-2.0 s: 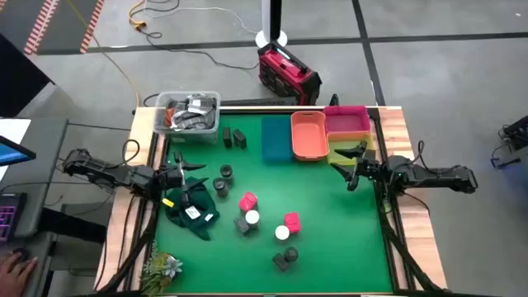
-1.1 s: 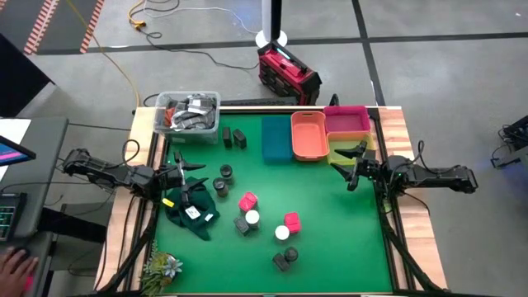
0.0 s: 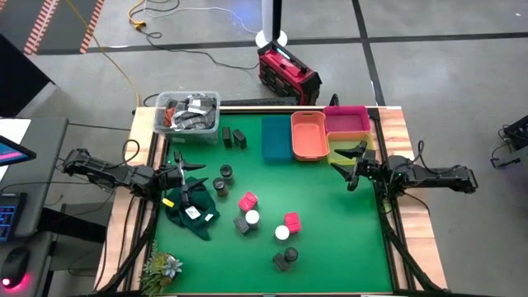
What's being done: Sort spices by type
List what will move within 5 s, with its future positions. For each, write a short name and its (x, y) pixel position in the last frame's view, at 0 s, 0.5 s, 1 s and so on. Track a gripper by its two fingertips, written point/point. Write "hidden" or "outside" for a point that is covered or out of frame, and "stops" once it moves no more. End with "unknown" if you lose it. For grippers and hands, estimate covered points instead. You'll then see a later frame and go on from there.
robot's left gripper: (208, 168)/(210, 179) (208, 169)/(210, 179) (207, 168)/(210, 179) (207, 168)/(209, 179) (208, 169)/(209, 179) (205, 169)/(204, 179) (203, 162)/(203, 173) (217, 163)/(219, 174) (219, 171)/(224, 181) (213, 181)/(220, 195) (214, 175)/(222, 189)
robot's right gripper: (331, 164)/(335, 151) (331, 164)/(335, 151) (331, 164)/(335, 151) (331, 164)/(335, 151) (331, 164)/(335, 151) (331, 163)/(335, 150) (333, 159)/(336, 149) (330, 171)/(331, 158) (324, 170)/(327, 155) (317, 167)/(321, 149) (314, 167)/(318, 149)

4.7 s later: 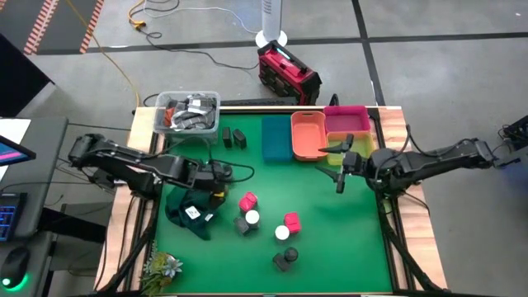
robot's left gripper: (214, 178)/(222, 191) (214, 175)/(222, 188) (217, 179)/(221, 187) (215, 181)/(218, 187) (214, 183)/(219, 191) (216, 174)/(223, 189) (218, 177)/(224, 191) (219, 182)/(223, 191) (234, 177)/(237, 187) (253, 156)/(256, 167) (264, 164)/(266, 174)
robot's right gripper: (315, 167)/(319, 149) (314, 167)/(318, 149) (309, 171)/(312, 154) (308, 171)/(312, 153) (308, 171)/(312, 153) (308, 171)/(312, 153) (308, 171)/(312, 153) (308, 171)/(312, 153) (304, 172)/(308, 154) (289, 169)/(294, 152) (281, 176)/(284, 159)

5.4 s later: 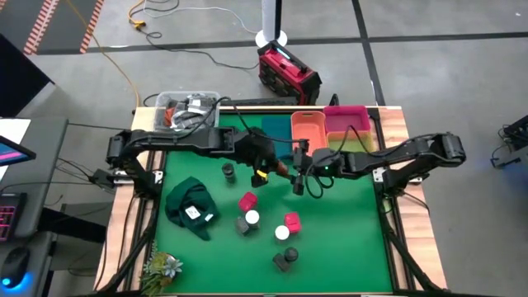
black-lidded jar of red-brown spice: (278, 167) (279, 166) (280, 166) (290, 159) (302, 149) (319, 139) (316, 148) (302, 156) (296, 157) (294, 157) (291, 157)
robot's left gripper: (274, 157)/(275, 169) (275, 157)/(276, 168) (275, 155)/(276, 169) (274, 146)/(276, 165) (260, 142)/(265, 161) (269, 155)/(273, 174) (278, 155)/(282, 174) (289, 147)/(294, 165) (291, 152)/(295, 171) (294, 151)/(298, 169) (295, 154)/(297, 164)
robot's right gripper: (276, 174)/(279, 158) (274, 173)/(276, 157) (274, 169)/(276, 157) (276, 165)/(277, 155) (297, 152)/(300, 143) (317, 140)/(323, 131) (315, 151)/(317, 141) (299, 162)/(301, 150) (292, 160)/(294, 149) stops

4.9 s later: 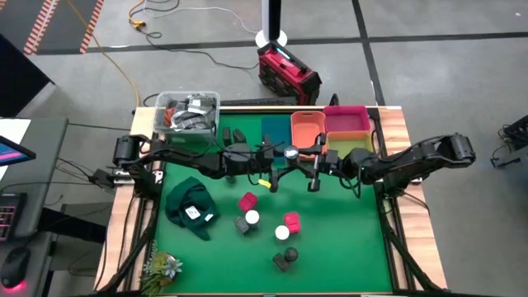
black-lidded jar of red-brown spice: (291, 157) (290, 159) (288, 163) (287, 163) (287, 163) (288, 163) (303, 155) (320, 141) (327, 128) (331, 120) (331, 120)
robot's left gripper: (294, 153)/(297, 165) (292, 157)/(295, 167) (289, 161)/(291, 170) (288, 161)/(290, 171) (288, 161)/(290, 171) (287, 152)/(292, 170) (271, 148)/(277, 167) (254, 144)/(261, 163) stops
robot's right gripper: (290, 163)/(292, 151) (288, 168)/(291, 152) (287, 170)/(289, 152) (282, 168)/(285, 152) (283, 164)/(285, 151) (283, 162)/(285, 149) (296, 156)/(299, 143) (316, 126)/(325, 118) (327, 102)/(338, 97) (325, 99)/(336, 96) (326, 104)/(337, 102)

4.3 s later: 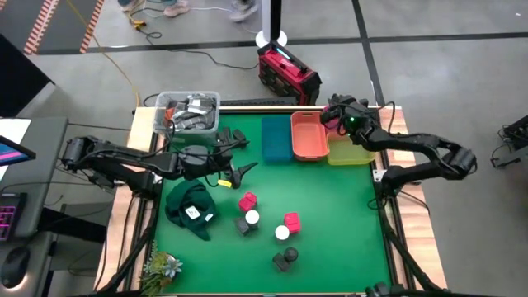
robot's left gripper: (250, 143)/(258, 162) (250, 144)/(257, 163) (250, 145)/(257, 164) (250, 145)/(257, 164) (250, 145)/(257, 164) (250, 146)/(257, 165) (250, 146)/(257, 165) (250, 150)/(257, 169) (251, 151)/(257, 170) (249, 149)/(256, 168) (235, 143)/(243, 161)
robot's right gripper: (328, 99)/(339, 96) (326, 102)/(337, 100) (326, 104)/(337, 103) (326, 108)/(337, 105) (323, 110)/(333, 106) (324, 110)/(339, 105) (323, 112)/(338, 104) (307, 184)/(307, 166) (299, 217)/(295, 198) (287, 238)/(281, 218) (285, 247)/(277, 228)

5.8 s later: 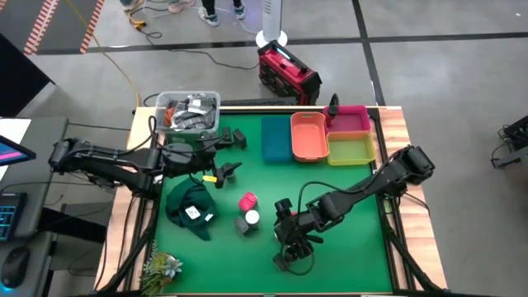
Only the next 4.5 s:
white-lidded spice jar: (282, 235) hidden hidden hidden (272, 133) (273, 132) stops
robot's right gripper: (283, 244)/(275, 225) (281, 240)/(275, 225) (276, 232)/(271, 219) (279, 201)/(277, 188) (276, 149)/(279, 136) (270, 125)/(274, 114) (271, 131)/(274, 121) (272, 132)/(276, 121) (269, 135)/(272, 122) (266, 201)/(261, 185)

